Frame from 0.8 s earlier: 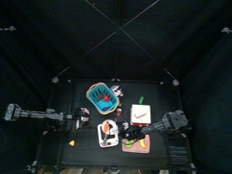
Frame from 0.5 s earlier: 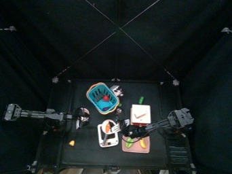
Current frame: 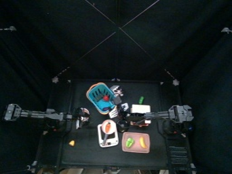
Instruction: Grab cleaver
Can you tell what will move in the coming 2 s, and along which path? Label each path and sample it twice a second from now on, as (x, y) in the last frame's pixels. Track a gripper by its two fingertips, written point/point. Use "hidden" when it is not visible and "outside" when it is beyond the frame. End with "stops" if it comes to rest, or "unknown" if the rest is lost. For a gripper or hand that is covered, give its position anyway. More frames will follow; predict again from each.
robot's right gripper: (108, 108)/(115, 103) (111, 93)/(118, 90) (111, 92)/(118, 90) (112, 92)/(117, 90) (114, 91)/(116, 90)

